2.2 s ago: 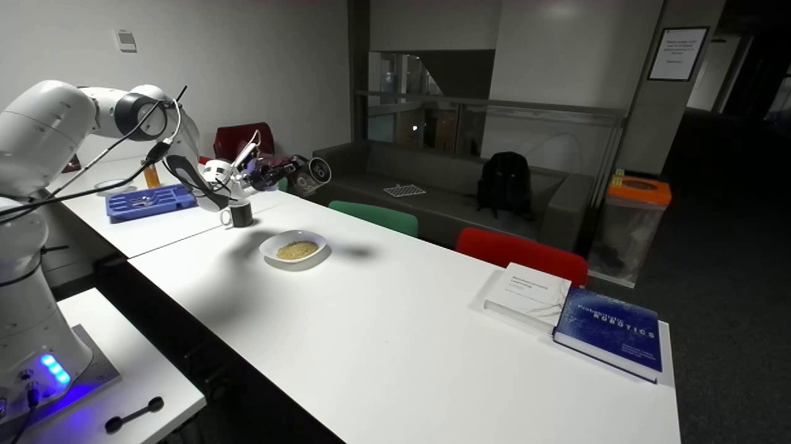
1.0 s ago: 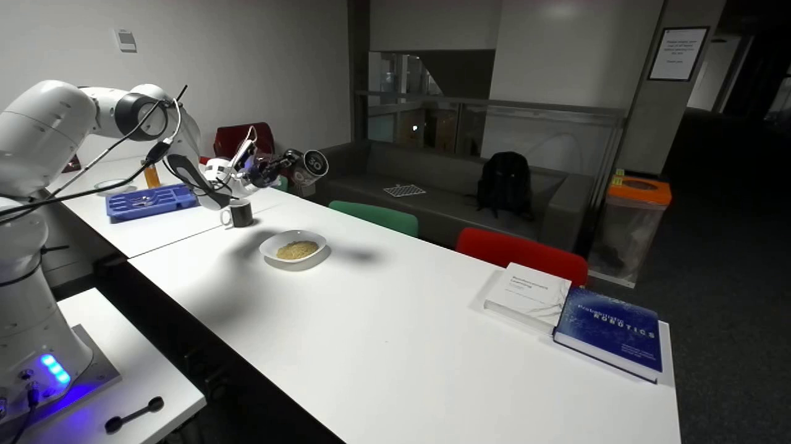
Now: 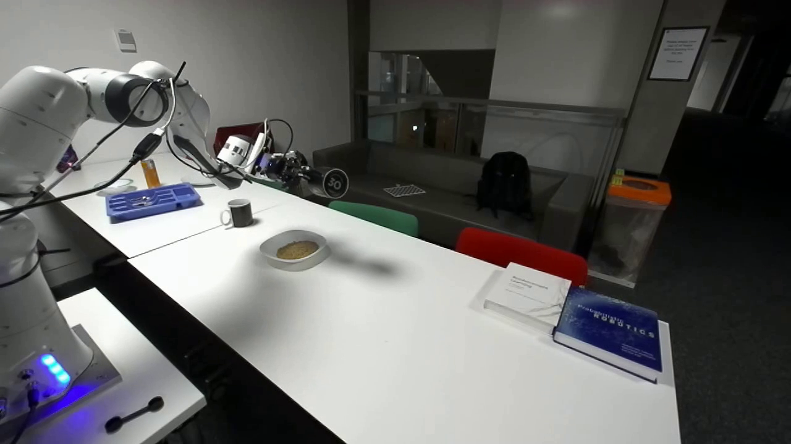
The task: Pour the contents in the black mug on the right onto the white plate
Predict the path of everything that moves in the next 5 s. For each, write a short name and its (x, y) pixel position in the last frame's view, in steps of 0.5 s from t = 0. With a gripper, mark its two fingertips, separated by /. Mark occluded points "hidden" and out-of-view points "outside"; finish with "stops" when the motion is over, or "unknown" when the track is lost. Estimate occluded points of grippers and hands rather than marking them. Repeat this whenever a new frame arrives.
black mug with printed logo: (326, 184) (328, 190) (330, 197) (328, 200) (330, 203) (330, 210) (329, 215) (327, 219) (326, 224) (322, 234) (318, 241)
gripper: (311, 170)/(309, 176) (314, 180)/(313, 186) (314, 189)/(312, 195) (314, 194)/(311, 200) (317, 202)/(314, 206) (318, 211)/(314, 214) (317, 211)/(313, 213) (317, 215)/(313, 217) (318, 227)/(313, 229) (316, 236)/(311, 237) (311, 243)/(306, 244)

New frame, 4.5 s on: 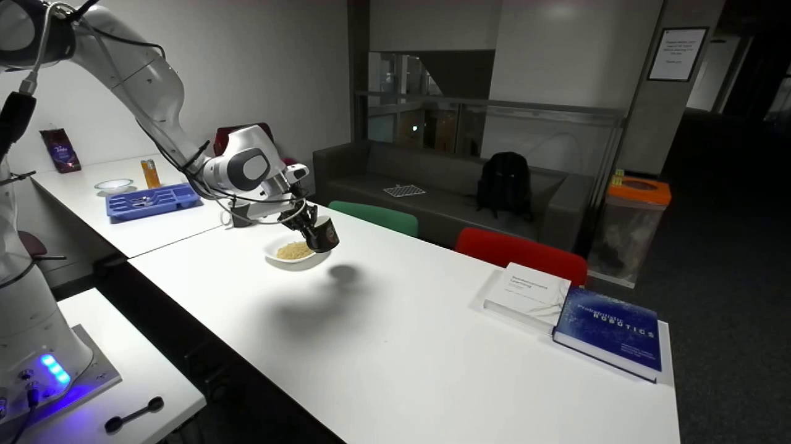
black mug with printed logo: (321, 234) (318, 241) (318, 247) (318, 252) (320, 256) (322, 259) stops
gripper: (316, 237)/(310, 238) (311, 243)/(306, 244) (313, 249)/(307, 249) (313, 254)/(307, 255) (315, 258)/(310, 258) (318, 262)/(312, 262) (322, 262)/(313, 263) (332, 255)/(308, 258) (333, 246)/(307, 250) (319, 225)/(294, 233) (307, 203)/(283, 214)

